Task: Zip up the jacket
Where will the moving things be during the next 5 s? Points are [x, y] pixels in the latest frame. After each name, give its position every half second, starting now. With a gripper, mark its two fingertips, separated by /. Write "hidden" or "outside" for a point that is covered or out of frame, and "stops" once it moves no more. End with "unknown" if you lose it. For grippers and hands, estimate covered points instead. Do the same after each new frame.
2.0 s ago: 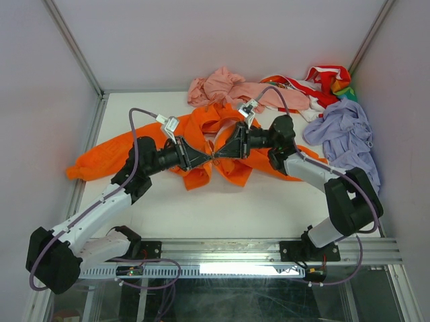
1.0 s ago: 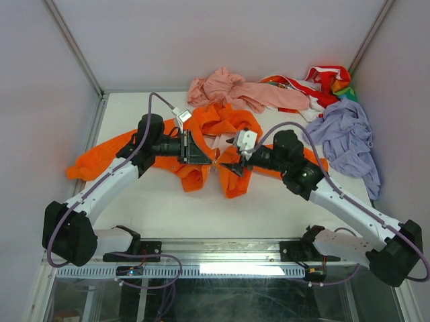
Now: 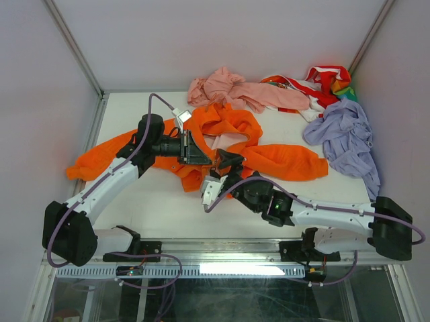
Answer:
robot's left gripper: [212, 162]/[212, 162] [212, 163]/[212, 163] [211, 164]/[211, 164] [210, 166]/[211, 166] [210, 167]/[210, 167] [209, 167]/[209, 167] [209, 168]/[209, 168] [209, 168]/[209, 168] [209, 169]/[209, 169] [207, 171]/[207, 171] [195, 187]/[196, 187]
robot's right gripper: [210, 169]/[218, 150] [213, 168]/[218, 156] [213, 167]/[214, 163] [212, 160]/[212, 159] [215, 162]/[216, 158] [220, 162]/[222, 153] [216, 165]/[216, 157] [214, 166]/[213, 160] [214, 161]/[214, 161] [219, 151]/[219, 151] [235, 131]/[235, 131]

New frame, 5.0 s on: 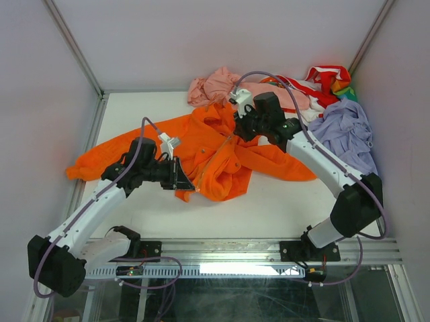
orange jacket: [202, 152] [202, 156] [202, 158] [203, 161] [205, 166] [206, 167] [207, 169] [210, 174] [211, 174] stops
robot's left gripper: [194, 188]/[194, 188] [195, 160]/[203, 159] [212, 156]/[215, 155] [201, 173]/[201, 173] [184, 184]/[184, 184] [179, 165]/[191, 164] [199, 155]/[210, 154] [200, 165]/[206, 165] [197, 164]/[206, 164] [195, 159]/[205, 159] [194, 156]/[208, 156]
robot's right gripper: [236, 131]/[236, 131] [218, 144]/[218, 144] [212, 145]/[212, 145] [227, 117]/[227, 117] [264, 91]/[264, 91] [221, 140]/[226, 137] [240, 162]/[249, 160] [247, 166]/[258, 164] [223, 140]/[234, 136] [217, 136]/[218, 135] [219, 114]/[219, 114]

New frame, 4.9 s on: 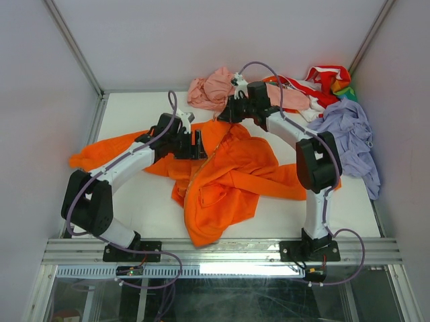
robot's left gripper: [193, 157]/[207, 157] [202, 156]/[214, 155] [205, 151]/[216, 148] [209, 155]/[211, 155] [204, 159]/[204, 159] [204, 159]/[204, 159] [200, 155]/[200, 154] [203, 148]/[203, 148] [204, 154]/[204, 154] stops
robot's right gripper: [219, 118]/[219, 118] [215, 104]/[215, 104] [210, 111]/[210, 111] [210, 109]/[210, 109] [226, 114]/[234, 111] [229, 141]/[237, 138] [242, 133]/[242, 133] [259, 147]/[266, 147] [218, 156]/[221, 153] [214, 141]/[219, 138] [211, 140]/[214, 134]

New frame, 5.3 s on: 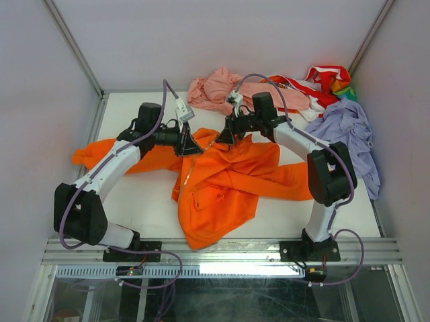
orange jacket: [212, 178] [216, 165] [225, 161] stops
robot's left gripper: [204, 150]/[204, 151] [203, 114]/[203, 114] [218, 152]/[217, 152] [218, 186]/[218, 187] [215, 179]/[215, 179] [214, 179]/[214, 179] [211, 179]/[211, 179] [211, 176]/[211, 176] [209, 175]/[209, 175] stops
robot's right gripper: [217, 140]/[221, 134] [232, 107]/[232, 107] [256, 105]/[256, 105] [248, 147]/[251, 144] [238, 184]/[239, 182] [226, 181]/[227, 176] [218, 175]/[219, 170] [215, 176]/[215, 172] [219, 177]/[219, 175] [221, 178]/[221, 175] [219, 185]/[222, 180]

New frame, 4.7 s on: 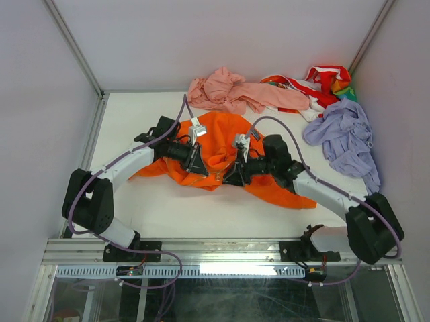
robot's left gripper: [208, 173]/[208, 174] [208, 174]/[208, 174] [208, 174]/[208, 174] [206, 175]/[206, 175] [198, 175]/[198, 175] stops
robot's right gripper: [221, 182]/[222, 178] [214, 180]/[218, 176] [214, 176]/[218, 172] [221, 172]/[221, 171] [265, 140]/[265, 140] [232, 170]/[234, 167] [219, 174]/[222, 169] [218, 172]/[218, 172] [217, 169]/[218, 168] [216, 172]/[217, 170] [217, 173]/[219, 170]

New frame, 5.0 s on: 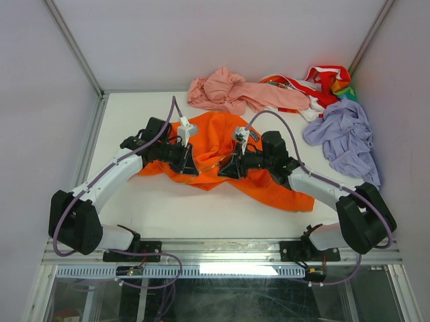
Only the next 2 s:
orange jacket: [228, 162] [228, 162] [228, 161] [227, 161] [219, 162]
robot's left gripper: [198, 173]/[198, 173] [198, 173]/[198, 173] [197, 170]/[197, 170] [196, 162]/[197, 162] [155, 124]/[179, 134]
robot's right gripper: [217, 173]/[219, 170] [220, 170]/[220, 170] [235, 150]/[235, 150] [248, 140]/[248, 140] [282, 120]/[312, 113]

